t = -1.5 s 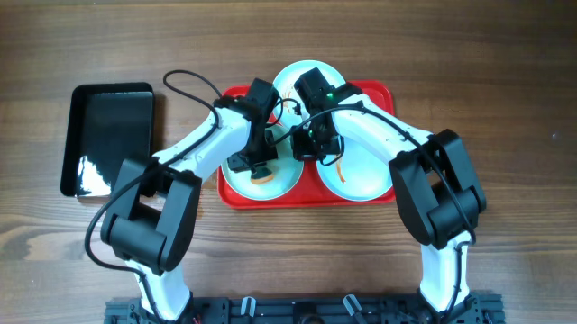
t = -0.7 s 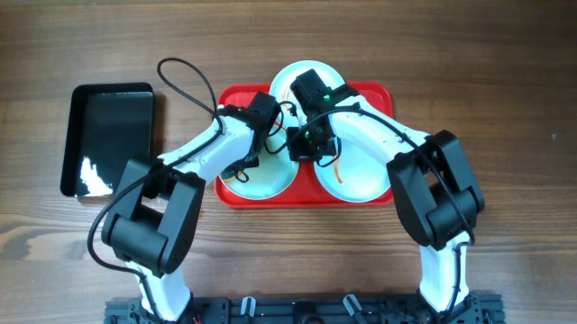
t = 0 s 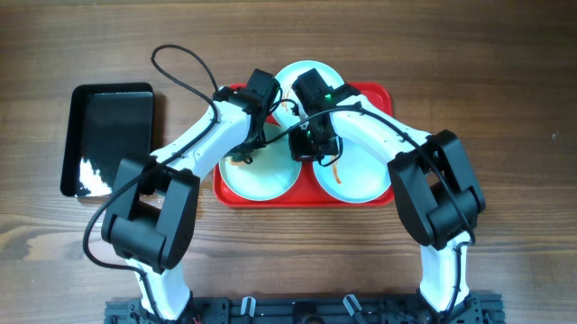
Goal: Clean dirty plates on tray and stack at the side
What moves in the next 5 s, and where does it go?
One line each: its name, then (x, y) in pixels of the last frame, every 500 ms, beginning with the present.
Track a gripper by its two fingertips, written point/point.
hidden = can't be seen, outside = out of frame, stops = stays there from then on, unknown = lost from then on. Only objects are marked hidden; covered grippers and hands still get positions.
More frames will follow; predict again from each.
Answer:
light blue plate: (261, 161) (261, 161) (261, 161) (260, 161) (260, 162) (270, 152) (286, 136) (316, 127) (317, 126) (305, 125) (291, 135)
orange and green sponge: (240, 158) (238, 165) (236, 171) (229, 165) (211, 154) (206, 154) (214, 157) (214, 157) (216, 154) stops
robot's left gripper: (237, 145)/(237, 145) (262, 154)/(262, 154) (245, 160)/(245, 160) (222, 161)/(223, 161) (208, 128)/(208, 128) (197, 145)/(197, 145) (207, 145)/(207, 145) (207, 145)/(207, 144) (210, 140)/(210, 140) stops
robot's right gripper: (298, 160)/(299, 160) (299, 160)/(299, 160) (299, 160)/(299, 160) (297, 160)/(297, 160) (298, 160)/(298, 160) (295, 144)/(295, 144) (328, 130)/(328, 130) (355, 120)/(355, 120) (339, 113)/(340, 113) (327, 107)/(327, 107) (321, 115)/(321, 115)

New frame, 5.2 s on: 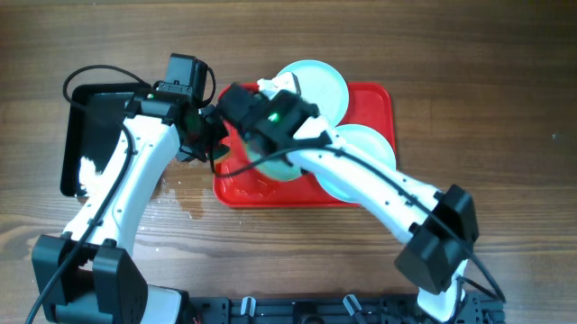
light blue plate: (281, 142) (265, 156) (257, 165) (257, 165) (261, 166) (257, 165) (256, 164) (254, 163) (253, 162) (279, 114) (296, 93)
orange and green sponge: (218, 154) (234, 154) (255, 161) (260, 166) (264, 167) (256, 165) (245, 160) (229, 155) (214, 150) (204, 157) (201, 161)
robot's left gripper: (211, 142)/(211, 141) (214, 140)/(214, 140) (250, 146)/(250, 146) (255, 153)/(256, 153) (260, 156)/(260, 156) (249, 153)/(249, 153) (239, 151)/(239, 151) (215, 167)/(215, 167) (196, 132)/(196, 132) (200, 149)/(200, 149) (191, 148)/(191, 148)
robot's right gripper: (308, 127)/(308, 126) (302, 155)/(302, 154) (295, 162)/(296, 162) (295, 161)/(295, 161) (298, 165)/(299, 165) (296, 165)/(296, 165) (296, 165)/(296, 165) (292, 167)/(292, 167) (295, 163)/(295, 163) (323, 96)/(323, 96) (325, 86)/(326, 86)

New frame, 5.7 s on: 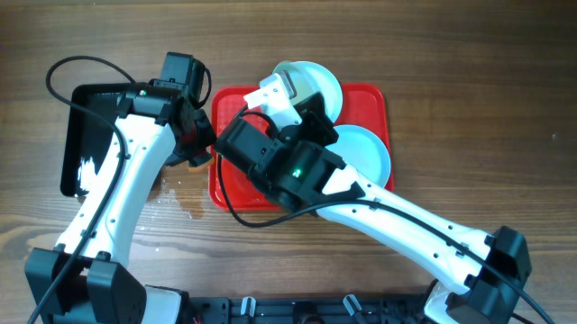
light blue plate: (302, 101) (317, 117) (392, 109) (419, 111) (429, 118) (440, 124) stops
light blue plate: (303, 99) (303, 99) (303, 99) (303, 99) (303, 99) (303, 99) (299, 101) (294, 103) (286, 109) (265, 130) (250, 155)
orange and green sponge: (200, 160) (208, 156) (211, 155) (213, 153) (214, 151) (214, 149) stops
robot's left gripper: (191, 148)/(191, 148) (199, 141)/(199, 141) (202, 141)/(202, 141) (203, 139)/(203, 139) (204, 136)/(204, 136) stops
robot's right gripper: (319, 96)/(319, 96) (348, 109)/(348, 108) (444, 107)/(444, 107) (471, 121)/(487, 137) (388, 83)/(411, 99) (331, 72)/(371, 75) (334, 66)/(359, 67) (334, 94)/(346, 95) (325, 106)/(325, 106) (297, 128)/(298, 128) (288, 155)/(288, 155)

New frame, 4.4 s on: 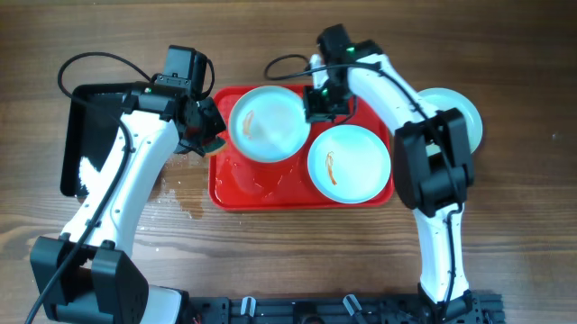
light blue plate: (270, 124) (249, 155) (255, 158) (258, 159) stops
orange and green sponge: (215, 146) (215, 147) (220, 150) (237, 165) (248, 170) (252, 168) (247, 170) (240, 168) (260, 153) (265, 158) (262, 157)
robot's left gripper: (206, 133)/(206, 133) (206, 134)/(206, 134) (208, 139)/(208, 139) (234, 151)/(234, 151) (245, 154)/(245, 154) (251, 153)/(251, 153) (241, 161)/(241, 161) (224, 160)/(224, 160) (258, 138)/(258, 138) (260, 145)/(260, 145) (219, 156)/(219, 156)
robot's right gripper: (307, 121)/(307, 121) (288, 154)/(288, 154) (294, 158)/(294, 158) (296, 159)/(296, 159) (297, 160)/(297, 160) (297, 160)/(297, 160) (297, 160)/(297, 160) (296, 160)/(296, 160) (296, 160)/(297, 160) (297, 160)/(297, 160) (292, 162)/(292, 162)

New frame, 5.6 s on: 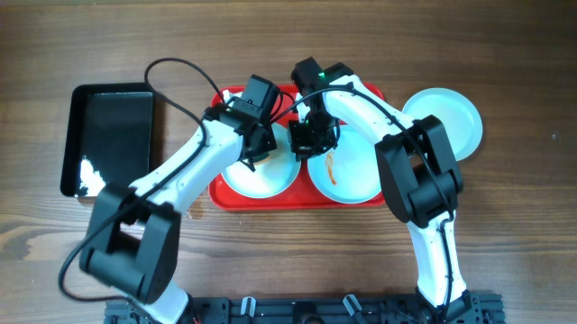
light blue plate: (261, 159) (258, 160) (257, 161) (258, 162) (260, 160) (260, 160) (261, 148) (262, 137) (279, 113) (300, 82) (301, 69)
orange and green sponge: (260, 157) (243, 166) (226, 161) (209, 113) (266, 163) (264, 169) (248, 161) (232, 153) (223, 154) (225, 163) (225, 163)
robot's left gripper: (254, 144)/(254, 144) (256, 163)/(257, 163) (208, 158)/(208, 158) (215, 130)/(215, 130) (261, 150)/(261, 150) (258, 157)/(258, 157) (218, 159)/(218, 159) (195, 135)/(195, 135) (218, 142)/(218, 142) (217, 150)/(217, 150) (217, 150)/(217, 150)
robot's right gripper: (298, 160)/(298, 160) (299, 161)/(299, 161) (295, 163)/(295, 163) (296, 162)/(297, 162) (298, 161)/(298, 161) (298, 161)/(298, 161) (293, 162)/(293, 162) (298, 154)/(298, 154) (320, 104)/(320, 103) (342, 81)/(343, 81) (340, 67)/(340, 67)

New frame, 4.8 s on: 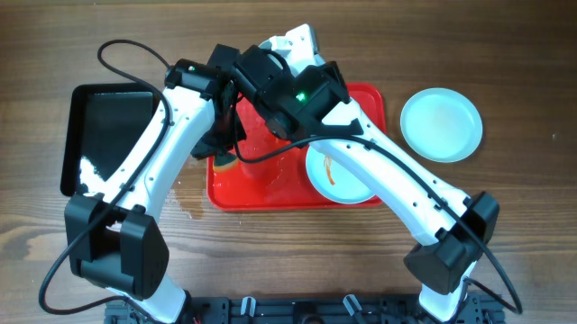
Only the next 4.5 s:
light blue plate: (294, 74) (312, 63) (315, 86) (334, 91) (410, 97) (449, 112) (442, 124) stops
robot's right gripper: (333, 74)/(334, 74) (347, 62)/(348, 61) (341, 84)/(342, 84) (396, 73)/(396, 73) (503, 112)/(503, 112) (487, 125)/(490, 128) (455, 110)/(474, 131) (380, 131)/(404, 139) (383, 147)/(403, 151) (379, 158)/(396, 162)

